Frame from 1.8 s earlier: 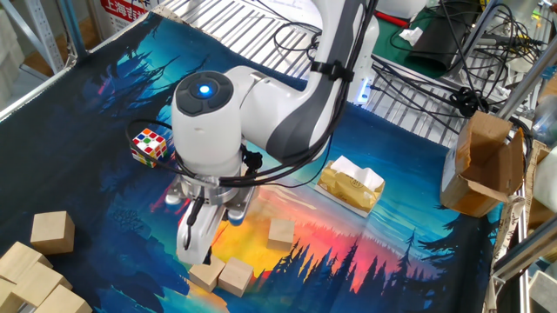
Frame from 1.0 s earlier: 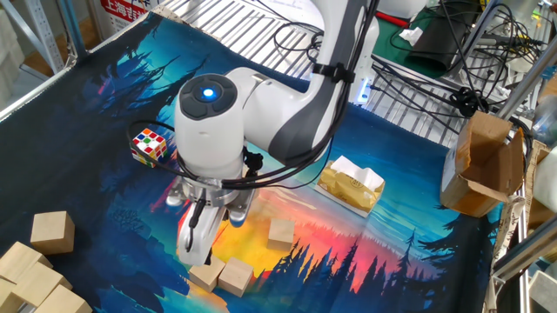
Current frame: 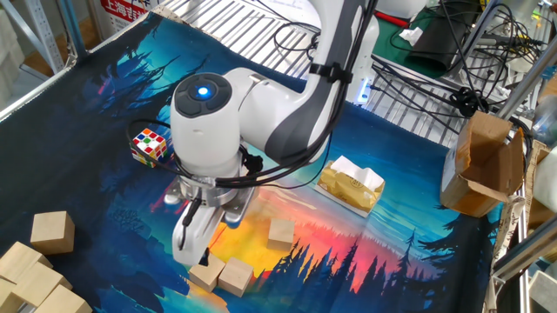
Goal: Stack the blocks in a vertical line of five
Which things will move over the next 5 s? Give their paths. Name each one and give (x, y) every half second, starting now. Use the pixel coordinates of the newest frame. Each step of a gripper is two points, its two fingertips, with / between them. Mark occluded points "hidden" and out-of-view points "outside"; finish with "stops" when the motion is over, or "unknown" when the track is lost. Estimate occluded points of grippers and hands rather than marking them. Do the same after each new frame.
gripper: (223, 224)/(206, 261) (223, 230)/(203, 265) (223, 237)/(203, 273) (220, 243)/(199, 279) (220, 246)/(199, 281) (218, 249)/(197, 285) (218, 251)/(197, 288) stops

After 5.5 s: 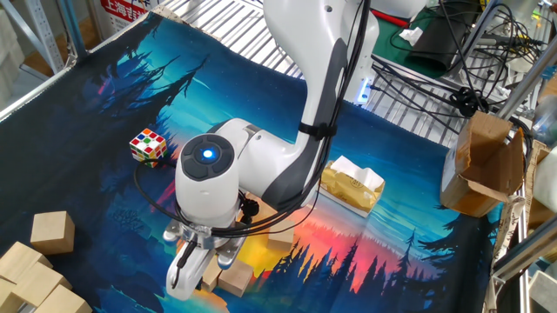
wooden block: (206, 272) (205, 273) (205, 273) (206, 264) (206, 256) (207, 248) (211, 235) (215, 217) (218, 202) (227, 182) (233, 171)
gripper: (217, 254)/(196, 290) (217, 254)/(196, 290) (214, 259)/(200, 284) (212, 251)/(204, 273) (210, 242)/(206, 264) (209, 231)/(210, 254) (208, 220)/(214, 242) (209, 207)/(220, 227) (211, 190)/(228, 207) (218, 173)/(237, 187) (225, 160)/(246, 173)

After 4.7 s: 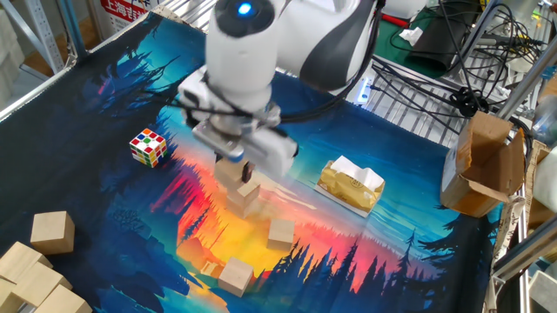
wooden block: (231, 175) (234, 168) (236, 169) (239, 170) (244, 171) (245, 173) stops
gripper: (221, 167)/(242, 180) (225, 160)/(246, 172) (227, 160)/(248, 173) (229, 162)/(249, 173) (236, 165)/(255, 176) (238, 167)/(257, 178) stops

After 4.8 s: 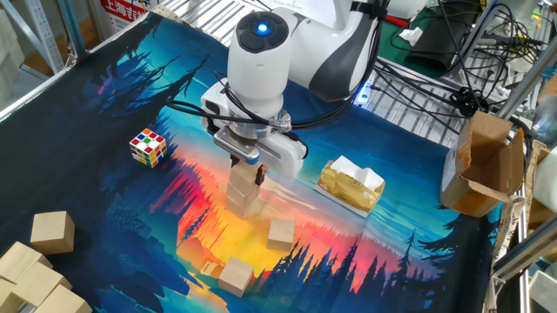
gripper: (238, 170)/(257, 181) (238, 170)/(257, 181) (238, 170)/(257, 181) (230, 165)/(264, 186) (228, 168)/(261, 191) (225, 170)/(257, 195) (224, 173)/(252, 202) (223, 181)/(247, 214) (223, 199)/(246, 234) (220, 211)/(248, 244) (215, 230)/(247, 260)

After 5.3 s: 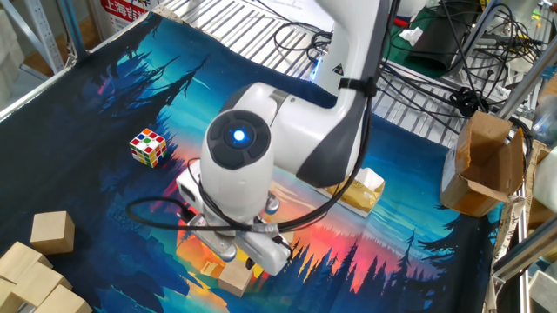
gripper: (214, 233)/(248, 263) (214, 242)/(248, 270) (214, 250)/(249, 277) (213, 255)/(249, 281) (215, 258)/(250, 283) (216, 260)/(251, 284) (216, 262)/(251, 285) stops

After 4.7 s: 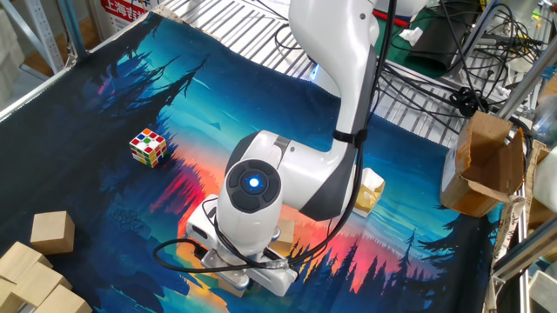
wooden block: (236, 276) (235, 276) (235, 276) (235, 273) (234, 252) (234, 235) (231, 211) (229, 193) (229, 184) (236, 176) (241, 169)
gripper: (217, 264)/(252, 287) (217, 264)/(252, 287) (222, 267)/(247, 284) (225, 265)/(245, 278) (225, 246)/(245, 260) (225, 223)/(245, 237) (222, 197)/(243, 210) (219, 183)/(240, 196) (220, 173)/(241, 186) (229, 164)/(250, 177) (233, 159)/(253, 172)

